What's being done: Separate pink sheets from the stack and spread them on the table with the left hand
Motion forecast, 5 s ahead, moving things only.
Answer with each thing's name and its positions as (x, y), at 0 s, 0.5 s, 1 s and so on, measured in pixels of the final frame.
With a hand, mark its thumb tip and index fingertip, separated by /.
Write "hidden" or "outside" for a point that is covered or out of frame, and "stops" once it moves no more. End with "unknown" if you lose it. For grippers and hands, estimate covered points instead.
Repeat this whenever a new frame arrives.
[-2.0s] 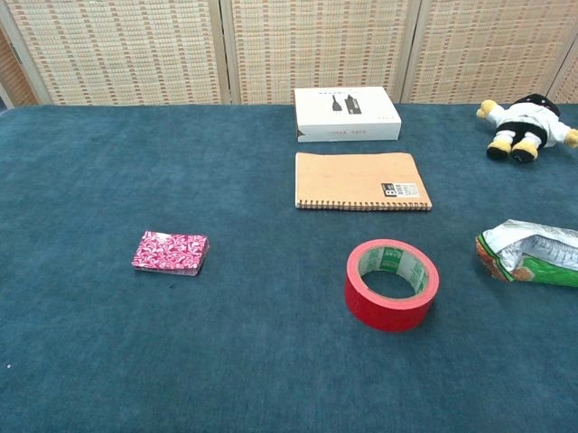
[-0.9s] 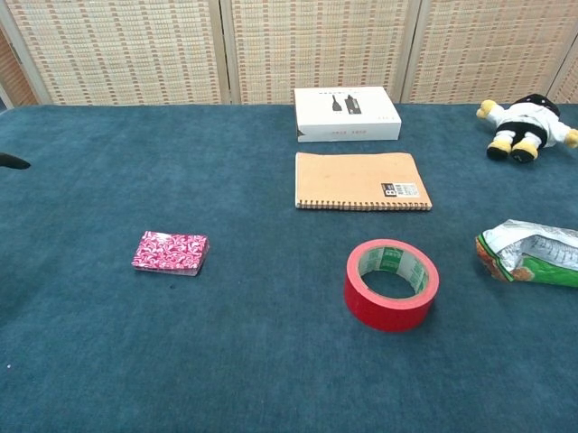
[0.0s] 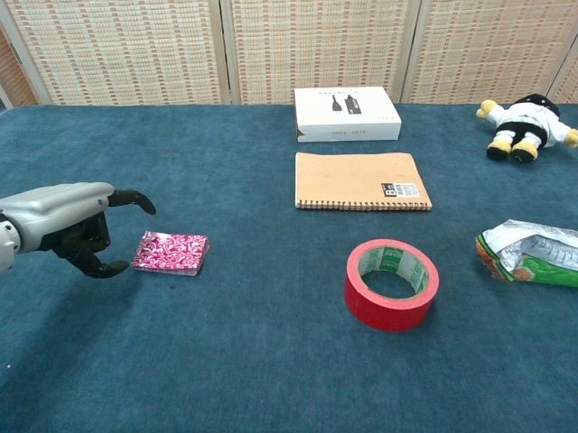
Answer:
pink patterned sheet: (170, 251) (170, 251) (170, 251) (170, 251) (171, 253) (173, 253) (173, 252) (173, 252) (174, 253) (151, 245) (103, 245)
left robot hand: (128, 263)/(154, 213) (140, 266)/(155, 220) (163, 270)/(173, 222) (166, 272)/(174, 230) (166, 275)/(172, 237) (170, 272)/(179, 233) (175, 270)/(184, 230) (175, 271)/(183, 235) (177, 274)/(183, 238) (150, 265)/(160, 228) (99, 264)/(115, 230)

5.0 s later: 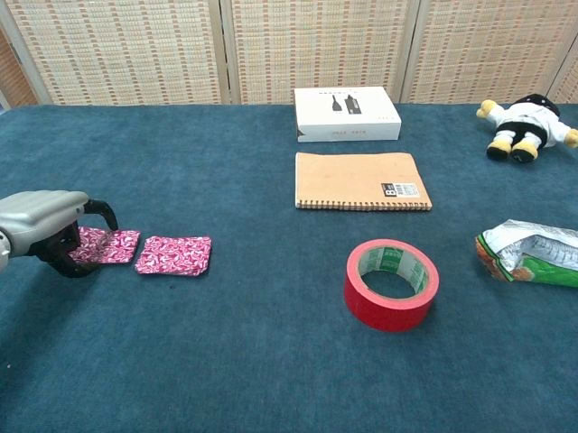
pink patterned sheet: (103, 245) (80, 242) (76, 240) (76, 240) hidden (76, 240) stops
pink patterned sheet: (173, 255) (173, 255) (173, 255) (173, 255) (173, 255) (173, 255) (173, 256) (173, 257) (172, 256) (144, 251) (79, 261)
left robot hand: (99, 264)/(115, 230) (78, 259)/(92, 228) (75, 253)/(98, 198) (117, 249)/(145, 189) (158, 273)/(181, 215) (171, 279)/(188, 230) (175, 279)/(189, 237) (175, 278)/(187, 241) (175, 277)/(186, 240) (147, 272)/(160, 234) (79, 282)/(98, 242)

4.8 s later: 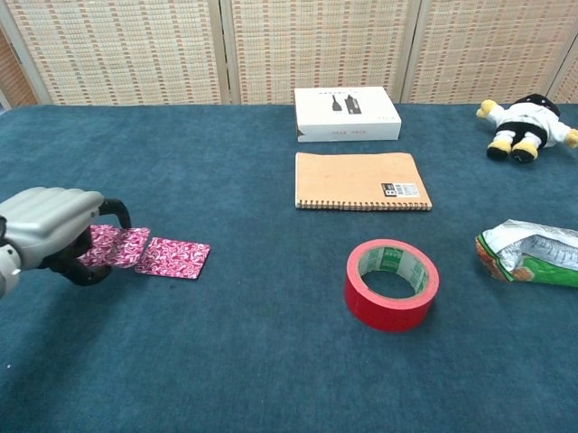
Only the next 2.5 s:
pink patterned sheet: (109, 246) (33, 282) (40, 288) (45, 292) stops
left robot hand: (111, 267)/(127, 228) (32, 304)/(53, 262) (40, 309)/(61, 268) (45, 314)/(69, 268) (18, 266)/(45, 222) outside

